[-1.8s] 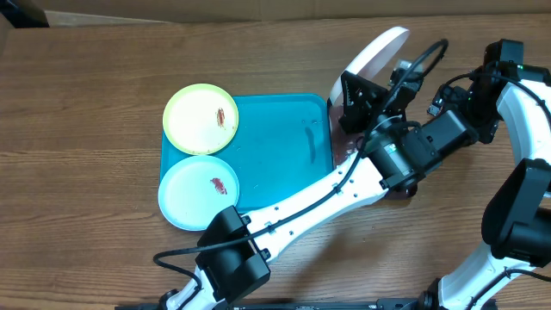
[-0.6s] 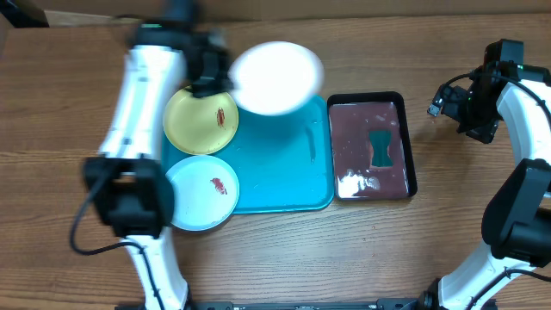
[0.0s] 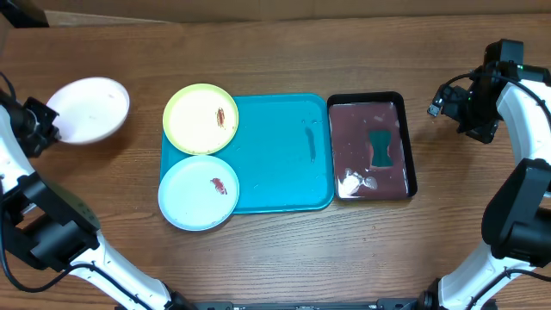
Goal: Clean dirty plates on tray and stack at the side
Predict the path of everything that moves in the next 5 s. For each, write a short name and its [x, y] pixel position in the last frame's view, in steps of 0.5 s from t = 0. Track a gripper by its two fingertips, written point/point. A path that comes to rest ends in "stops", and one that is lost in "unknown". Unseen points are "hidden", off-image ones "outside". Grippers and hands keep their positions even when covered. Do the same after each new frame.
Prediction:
white plate: [87, 110] [100, 117] [112, 123] [120, 127] [121, 127] [122, 128] [123, 131] stops
robot's left gripper: [60, 139]/[60, 139] [80, 152]/[80, 152] [82, 156]/[95, 142] [115, 137]/[125, 128] [126, 133]/[126, 133] [141, 146]/[141, 146] [150, 146]/[150, 146] [156, 144]/[157, 143] [159, 113]/[173, 107] [157, 112]/[171, 108] [159, 117]/[172, 114]

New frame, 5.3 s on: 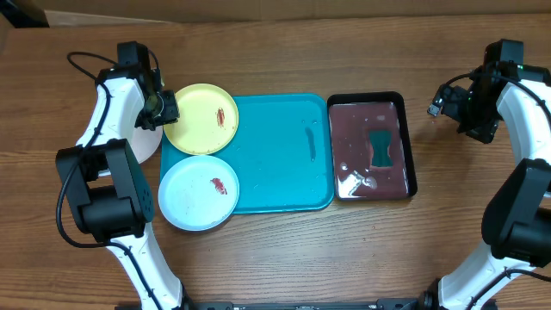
yellow plate: [201, 119] [201, 119] [201, 119] [208, 120] [227, 122] [246, 125] [263, 129] [279, 133] [282, 135] stops
robot's left gripper: [161, 122]/[174, 119] [161, 122]/[173, 119] [161, 119]/[172, 116] [162, 117]/[171, 115] [170, 121]/[170, 121] [210, 128]/[210, 128] [240, 132]/[241, 132] [246, 134]/[246, 134] stops
robot's right gripper: [429, 114]/[466, 133] [429, 114]/[466, 133] [429, 114]/[466, 133] [429, 114]/[466, 133] [429, 114]/[466, 133] [429, 114]/[466, 133] [429, 114]/[466, 133] [429, 114]/[466, 133] [423, 117]/[458, 138] [383, 150]/[411, 157] [368, 148]/[394, 149]

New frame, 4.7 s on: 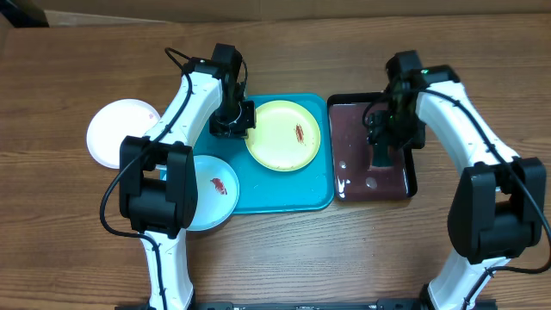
green sponge: [380, 149] [377, 153] [375, 156] [374, 155] [373, 155] [373, 155] [373, 144] [371, 135] [367, 140] [369, 147] [368, 148]
robot's right gripper: [372, 144]/[401, 146] [375, 152]/[378, 152] [363, 154]/[382, 156] [369, 157]/[375, 158] [366, 156]/[375, 157] [367, 156]/[374, 157] [371, 158]/[371, 158] [367, 134]/[367, 134] [365, 139]/[365, 139] [368, 142]/[368, 142] [370, 148]/[370, 148]

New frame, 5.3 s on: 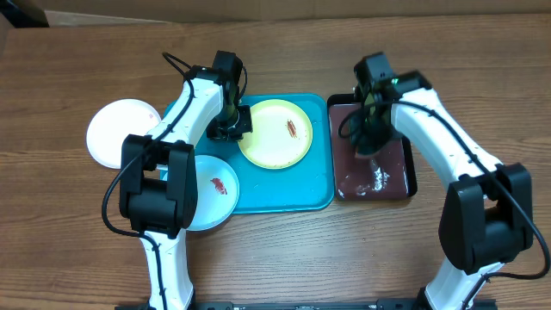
green sponge: [367, 140] [369, 135] [367, 121] [356, 106] [297, 102] [296, 125] [298, 128] [294, 129] [290, 129] [286, 132] [292, 133]
robot's right gripper: [366, 142]/[366, 142] [367, 120]/[367, 120] [364, 138]/[364, 138] [357, 100]/[357, 100] [294, 107]/[294, 107] [304, 121]/[304, 121] [310, 124]/[310, 124] [308, 120]/[308, 120] [311, 120]/[311, 120] [305, 122]/[305, 122] [310, 131]/[310, 131]

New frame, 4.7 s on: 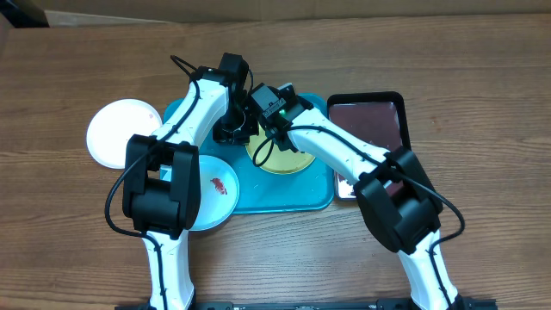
yellow plate: [283, 139] [284, 139] [282, 140] [282, 140] [282, 140] [282, 140] [283, 140] [285, 140] [276, 111] [312, 104] [347, 97]
green sponge: [285, 135] [298, 132] [300, 135] [282, 134] [342, 131] [379, 135] [379, 142] stops
robot's left gripper: [246, 143]/[246, 143] [247, 143]/[247, 143] [245, 144]/[245, 144] [245, 144]/[245, 144] [243, 143]/[249, 142] [242, 140]/[251, 138] [247, 141]/[256, 140] [248, 145]/[249, 145] [240, 108]/[240, 108] [269, 86]/[270, 86] [311, 85]/[312, 85]
robot's right gripper: [306, 130]/[306, 130] [312, 132]/[312, 132] [300, 138]/[301, 138] [280, 138]/[280, 138] [356, 110]/[356, 110] [375, 138]/[381, 139] [378, 116]/[398, 119] [421, 110]/[459, 125] [428, 97]/[465, 113] stops

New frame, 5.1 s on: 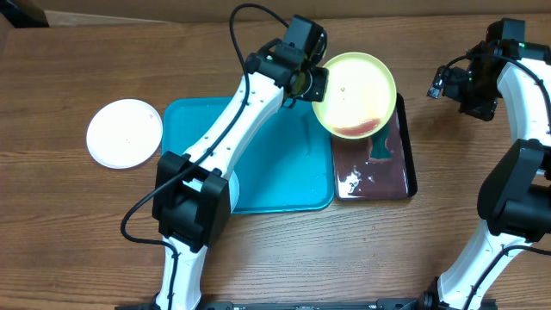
yellow plate: [354, 96] [357, 106] [372, 103] [374, 102] [375, 102] [379, 101] [382, 103] [368, 117] [298, 106] [166, 104] [122, 126]
robot's left gripper: [315, 86]/[315, 86] [323, 91]/[324, 91] [344, 95]/[345, 95] [357, 99]/[357, 99] [355, 96]/[355, 96] [356, 95]/[356, 95] [362, 96]/[362, 96] [352, 119]/[352, 119] [252, 97]/[252, 97] [102, 124]/[102, 124] [87, 151]/[88, 150]

